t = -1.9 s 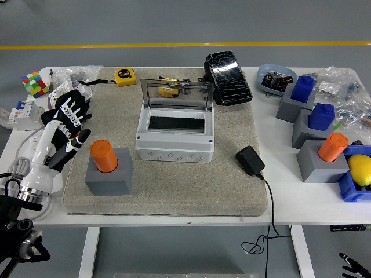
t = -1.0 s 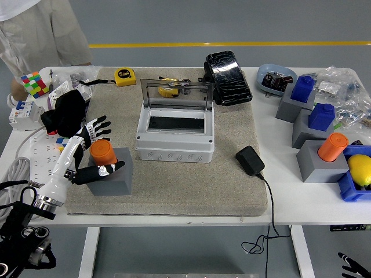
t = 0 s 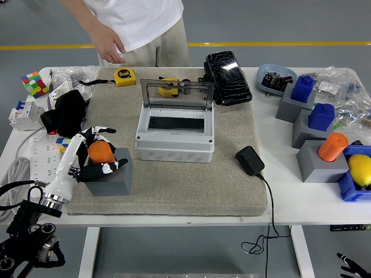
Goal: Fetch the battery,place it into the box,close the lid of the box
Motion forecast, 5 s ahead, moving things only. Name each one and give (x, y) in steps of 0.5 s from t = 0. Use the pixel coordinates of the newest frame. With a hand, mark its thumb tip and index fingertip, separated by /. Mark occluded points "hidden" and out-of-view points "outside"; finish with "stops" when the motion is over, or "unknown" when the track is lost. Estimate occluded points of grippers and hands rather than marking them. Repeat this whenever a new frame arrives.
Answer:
orange cylindrical battery: (103, 157) (100, 155) (103, 153) (121, 133) (144, 111) (163, 107) (175, 110) (181, 112) (183, 111) (187, 125) (188, 128)
left robot hand: (127, 160)/(115, 131) (127, 151)/(109, 138) (131, 149)/(113, 137) (153, 144)/(135, 120) (169, 129)/(162, 99) (176, 127)/(181, 97) (187, 127)/(193, 110) (193, 127)/(199, 114) (195, 126)/(203, 111) (192, 131)/(204, 111) (205, 125)/(218, 100)
right robot hand: (337, 254)/(341, 268) (337, 254)/(340, 268) (337, 254)/(340, 267) (336, 255)/(340, 268) (334, 258)/(339, 270) (333, 259)/(339, 272) stops
human hand on the left: (125, 52)/(125, 62) (101, 40)/(98, 46) (124, 41)/(122, 45) (142, 76)/(136, 88) (151, 86)/(140, 100) (151, 86)/(139, 101) (150, 86)/(139, 101) (150, 86)/(139, 101) (150, 86)/(139, 101) (151, 90)/(139, 101) (144, 87)/(136, 103)
human hand on the right: outside (237, 30)/(228, 40) (213, 90)/(221, 111) (209, 99)/(216, 121) stops

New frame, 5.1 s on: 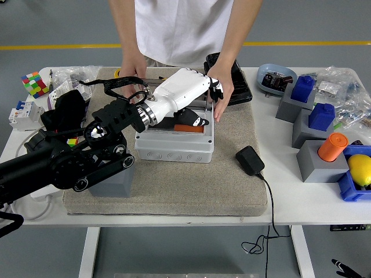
tinted transparent box lid: (177, 94) (177, 94) (177, 94) (176, 98) (174, 99) (174, 100) (176, 105) (176, 115) (175, 120) stops
left robot hand: (208, 123)/(221, 97) (212, 99)/(211, 59) (207, 101)/(197, 71) (201, 113)/(192, 86) (196, 115)/(187, 88) (196, 115)/(186, 89) (199, 121)/(189, 95) (202, 129)/(190, 106) (193, 120)/(186, 97) (164, 83)/(155, 59) (121, 67)/(111, 47)
human hand on the left: (142, 86)/(135, 103) (47, 6)/(42, 8) outside outside outside outside outside outside outside outside outside
human hand on the right: (209, 100)/(216, 119) (146, 44)/(149, 47) (77, 38)/(84, 39) outside outside outside outside outside outside outside outside

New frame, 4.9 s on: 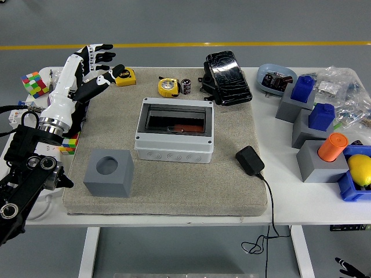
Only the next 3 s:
left robot hand: (123, 67)/(112, 46) (115, 68)/(104, 48) (109, 69)/(97, 49) (106, 71)/(94, 53) (103, 71)/(92, 55) (102, 73)/(91, 57) (100, 71)/(89, 55)

